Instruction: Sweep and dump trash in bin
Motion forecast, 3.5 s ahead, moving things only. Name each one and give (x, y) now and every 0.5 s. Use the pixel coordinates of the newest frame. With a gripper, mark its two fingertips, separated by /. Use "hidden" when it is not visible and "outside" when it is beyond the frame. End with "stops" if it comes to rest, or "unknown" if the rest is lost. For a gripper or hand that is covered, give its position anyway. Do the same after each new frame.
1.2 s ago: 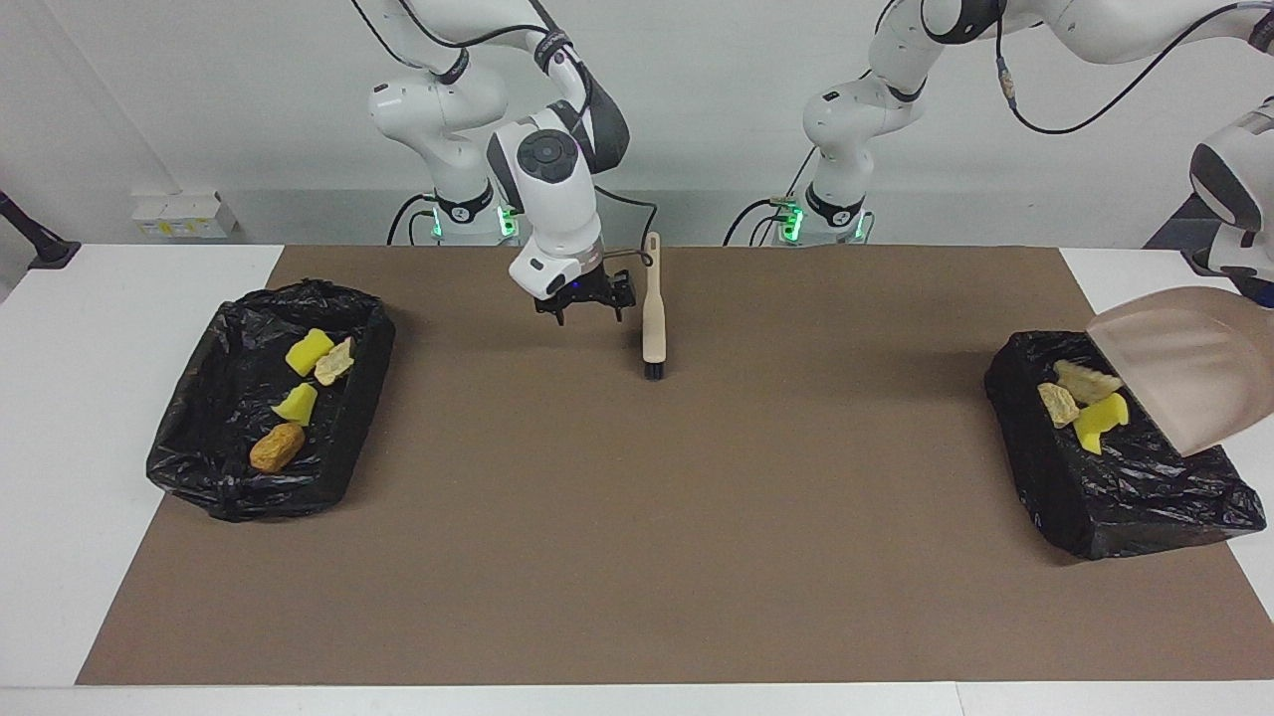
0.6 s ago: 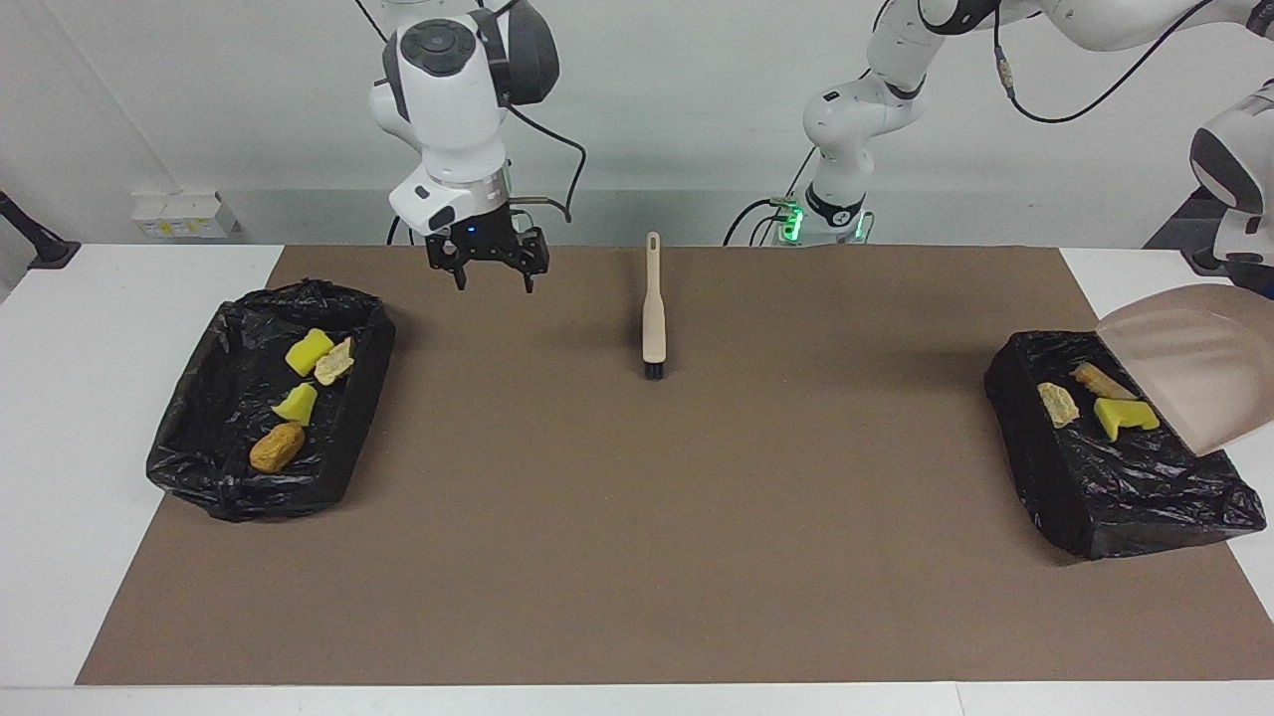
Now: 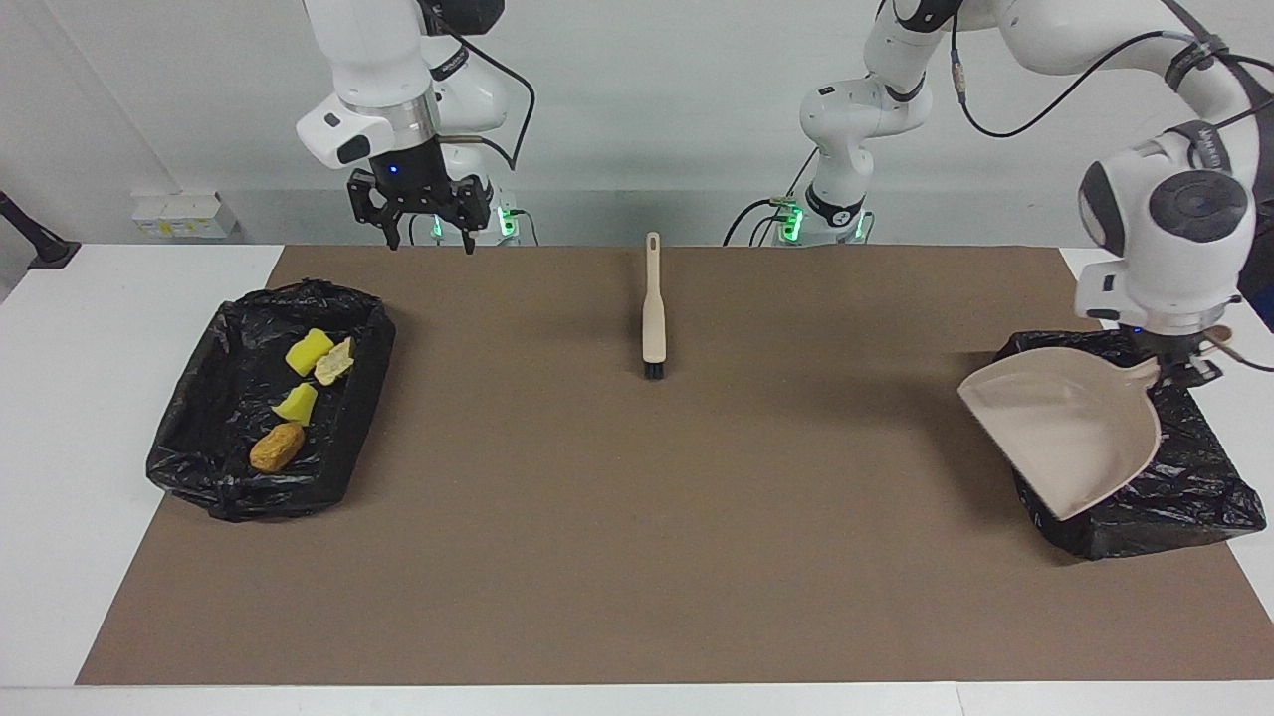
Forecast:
beige dustpan: (1069, 422) (886, 464) (757, 490) (742, 509) stops
robot's left gripper: (1159, 360)/(1178, 376) (942, 399)/(960, 412) (790, 412)/(808, 421) (724, 447)/(743, 450) (708, 444)/(728, 442) (734, 422)/(793, 418) (872, 353)/(936, 355) (951, 293)/(1022, 297)
robot's right gripper: (401, 249)/(470, 252) (294, 203)/(366, 208) (277, 215)/(348, 219) (284, 215)/(356, 219) stops

